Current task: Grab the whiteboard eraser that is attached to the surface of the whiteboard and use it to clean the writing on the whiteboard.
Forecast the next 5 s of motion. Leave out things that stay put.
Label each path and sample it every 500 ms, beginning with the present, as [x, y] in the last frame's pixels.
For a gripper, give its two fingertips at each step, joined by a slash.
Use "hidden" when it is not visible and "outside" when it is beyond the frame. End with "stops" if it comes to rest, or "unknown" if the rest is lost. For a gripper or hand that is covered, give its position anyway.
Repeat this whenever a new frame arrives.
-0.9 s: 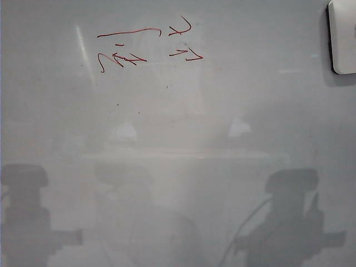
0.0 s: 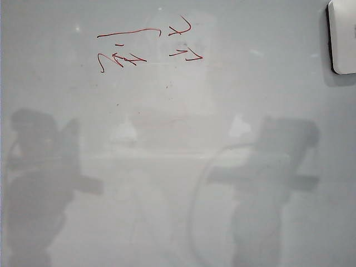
white whiteboard eraser: [346, 37] [346, 37] [346, 37] [346, 37] [346, 37] [322, 31] [238, 32] [174, 40] [88, 64] [108, 46] [226, 22]
robot's right gripper: outside outside outside [345, 14]/outside [336, 24]/outside [330, 19]/outside [223, 9]/[254, 5] [172, 28]/[200, 26] [75, 52]/[105, 52] [98, 42]/[127, 34] outside

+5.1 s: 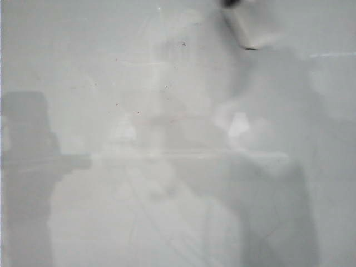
white whiteboard eraser: [249, 18] hidden [352, 34] [347, 35] [343, 35] stops
robot's right gripper: outside outside outside [338, 9]/outside outside outside outside outside outside outside outside

